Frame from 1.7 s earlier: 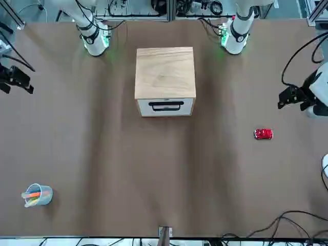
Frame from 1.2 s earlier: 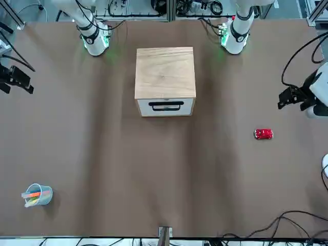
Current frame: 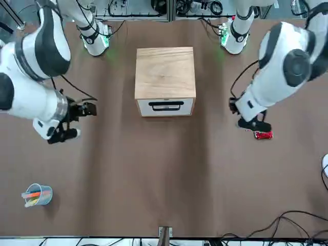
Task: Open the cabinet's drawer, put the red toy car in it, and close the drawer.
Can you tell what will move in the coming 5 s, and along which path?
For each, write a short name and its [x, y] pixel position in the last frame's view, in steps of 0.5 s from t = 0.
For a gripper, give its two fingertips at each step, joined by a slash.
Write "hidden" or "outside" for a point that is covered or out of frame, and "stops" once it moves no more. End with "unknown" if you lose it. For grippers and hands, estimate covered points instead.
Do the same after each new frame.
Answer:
left gripper: [96, 114]/[95, 108] [117, 116]/[114, 108] [134, 115]/[129, 108] [146, 112]/[139, 106] [154, 108]/[147, 103] [156, 108]/[149, 104] [158, 107]/[150, 104] [160, 106]/[152, 103] stops
right gripper: [232, 113]/[230, 106] [208, 110]/[206, 104] [191, 107]/[189, 102] [183, 105]/[182, 99] [179, 102]/[177, 96] stops

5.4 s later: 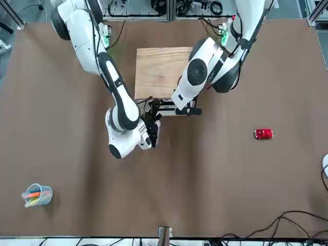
left gripper: [161, 104]/[153, 102] [161, 104]/[153, 102] [161, 103]/[155, 101] [161, 103]/[157, 101] [162, 106]/[158, 104] [163, 108]/[159, 106] [163, 109]/[159, 107] [163, 109]/[159, 107] [163, 110]/[159, 108] [163, 113]/[159, 112] [163, 119]/[159, 117]

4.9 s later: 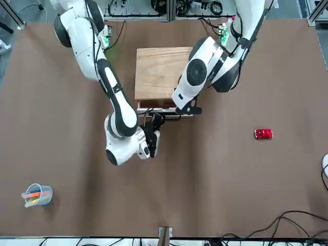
left gripper: [163, 118]/[159, 116] [163, 124]/[159, 121] [163, 128]/[160, 125] [163, 130]/[160, 127] [163, 133]/[160, 128] [163, 139]/[159, 127] [159, 149]/[156, 131] [142, 152]/[143, 134] [115, 149]/[122, 135] [103, 139]/[108, 131] [105, 134]/[106, 130]
right gripper: [178, 98]/[176, 93] [178, 98]/[176, 93] [178, 98]/[176, 93] [178, 98]/[176, 93] [178, 98]/[176, 93] [178, 98]/[176, 93] [190, 103]/[187, 95] [228, 118]/[233, 109] [262, 131]/[268, 114] [279, 137]/[282, 116] [277, 138]/[278, 118]

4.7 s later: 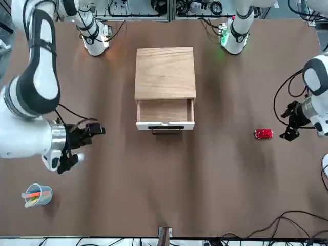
red toy car: [263, 134] [263, 134] [263, 134] [263, 134] [264, 133] [261, 135] [245, 132] [217, 125] [195, 116] [179, 107] [177, 110]
left gripper: [102, 133]/[105, 129] [106, 134]/[107, 130] [109, 136]/[110, 133] [104, 140]/[104, 136] [85, 142]/[85, 138] [71, 140]/[72, 135] [67, 135]/[67, 130] [64, 133]/[64, 128] [62, 129]/[62, 124] [60, 125]/[60, 119] [61, 124]/[61, 118]
right gripper: [281, 137]/[282, 116] [275, 138]/[275, 119] [271, 139]/[271, 119] [267, 140]/[268, 121] [264, 139]/[265, 126] [262, 139]/[263, 129] [246, 138]/[247, 127] [218, 131]/[219, 120] [196, 122]/[198, 111] [180, 113]/[182, 101] [179, 116]/[180, 105]

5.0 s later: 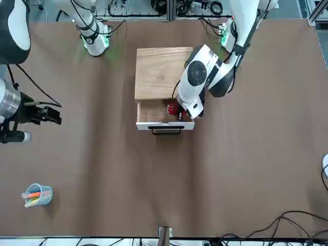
left gripper: [61, 124]/[61, 118] [71, 121]/[71, 115] [80, 119]/[80, 113] [91, 119]/[90, 113] [93, 120]/[92, 114] [108, 127]/[108, 122] [122, 134]/[122, 130] [133, 138]/[132, 134] [139, 136]/[139, 132] [144, 132]/[144, 128] [145, 130]/[144, 126]
right gripper: [179, 116]/[180, 105] [176, 117]/[178, 106] [174, 119]/[176, 107] [173, 119]/[175, 108] [172, 123]/[174, 106] [183, 122]/[184, 105] [199, 124]/[200, 108] [223, 121]/[226, 110] [253, 115]/[254, 108] [272, 108]/[271, 102] [279, 100]/[278, 95]

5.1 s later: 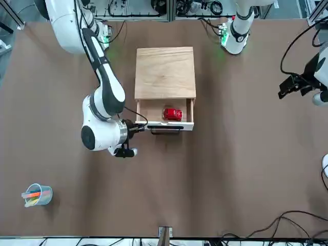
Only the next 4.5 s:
red toy car: [173, 114] [173, 104] hidden hidden hidden hidden hidden hidden hidden hidden
white-fronted drawer with black handle: [165, 116] [165, 111] [165, 109] stops
left gripper: [145, 130]/[144, 126] [147, 119]/[146, 116] [148, 114]/[146, 111] [148, 110]/[147, 106] [146, 116]/[145, 112] [119, 141]/[119, 136] [86, 139]/[86, 134] [58, 133]/[58, 128] [39, 122]/[41, 117] [39, 107]/[40, 102]

